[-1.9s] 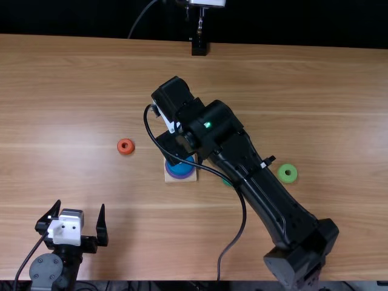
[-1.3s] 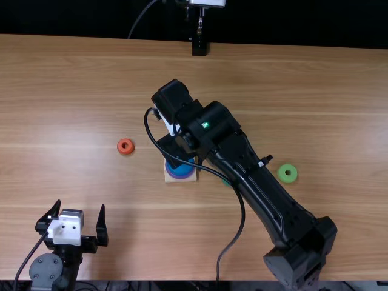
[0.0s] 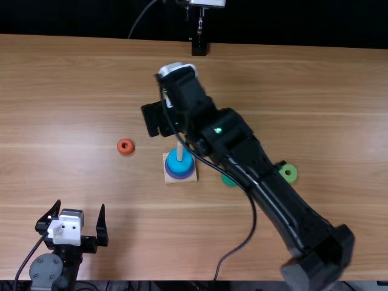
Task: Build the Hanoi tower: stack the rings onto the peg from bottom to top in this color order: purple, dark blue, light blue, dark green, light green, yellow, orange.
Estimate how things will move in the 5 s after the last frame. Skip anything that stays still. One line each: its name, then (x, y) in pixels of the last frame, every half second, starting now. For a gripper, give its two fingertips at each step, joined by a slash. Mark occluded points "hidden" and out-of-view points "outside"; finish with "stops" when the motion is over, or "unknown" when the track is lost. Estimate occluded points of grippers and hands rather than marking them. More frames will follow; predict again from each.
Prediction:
robot's right gripper: (146, 108)/(184, 94) (204, 120)/(241, 114) (211, 149)/(246, 143) (215, 175)/(248, 169) (217, 176)/(247, 171) (223, 178)/(244, 174) (216, 162)/(240, 156) (194, 153)/(218, 143) (180, 149)/(204, 138) (169, 144)/(193, 133) (166, 146)/(189, 134)

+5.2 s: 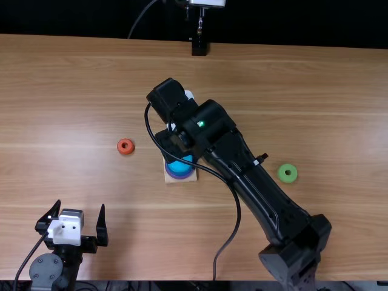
robot's right gripper: (165, 147)/(188, 135) (163, 149)/(188, 137) (144, 125)/(177, 110) (229, 83)/(269, 82) (270, 123)/(307, 125) (267, 156)/(303, 157) (274, 162)/(309, 166) (273, 170)/(308, 173) (272, 172)/(307, 175) (274, 172)/(302, 174) (271, 171)/(290, 173)

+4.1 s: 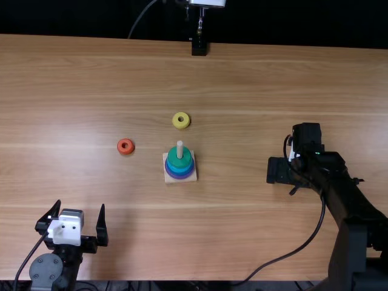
robot's right gripper: (272, 172)/(306, 175) (275, 172)/(295, 174) (271, 170)/(290, 172) (238, 147)/(260, 142) (193, 137)/(214, 128) (174, 141)/(195, 131) (168, 146)/(188, 136) stops

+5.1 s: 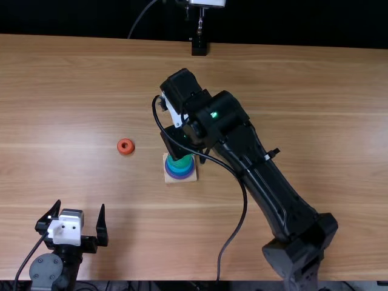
robot's right gripper: (168, 146)/(189, 136) (170, 144)/(190, 135) (170, 145)/(190, 135) (169, 147)/(189, 137) (170, 158)/(198, 145) (154, 132)/(187, 117) (152, 95)/(190, 80) (169, 97)/(203, 87) (168, 107)/(200, 97) (166, 105)/(198, 96) (162, 115)/(194, 105)

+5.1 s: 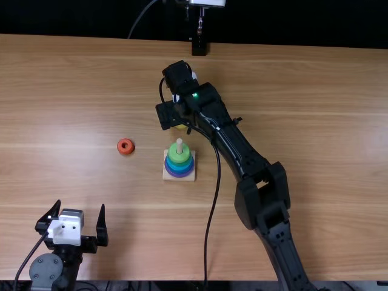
robot's right gripper: (162, 115)/(193, 105) (159, 115)/(190, 104) (159, 117)/(190, 105) (160, 118)/(190, 106) (162, 125)/(193, 114) (165, 122)/(189, 114) (168, 120)/(184, 114) (170, 110)/(187, 104) (175, 103)/(194, 95) (181, 106)/(200, 97) (179, 127)/(198, 117)

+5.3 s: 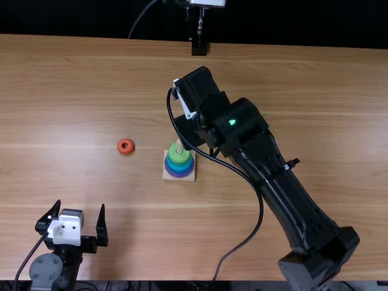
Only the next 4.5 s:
robot's right gripper: (178, 129)/(197, 118) (171, 137)/(190, 126) (172, 143)/(190, 132) (168, 145)/(186, 134) (167, 145)/(185, 134) (167, 145)/(185, 134) (167, 145)/(185, 134) (171, 143)/(189, 131) (170, 142)/(188, 131) (168, 147)/(193, 131)

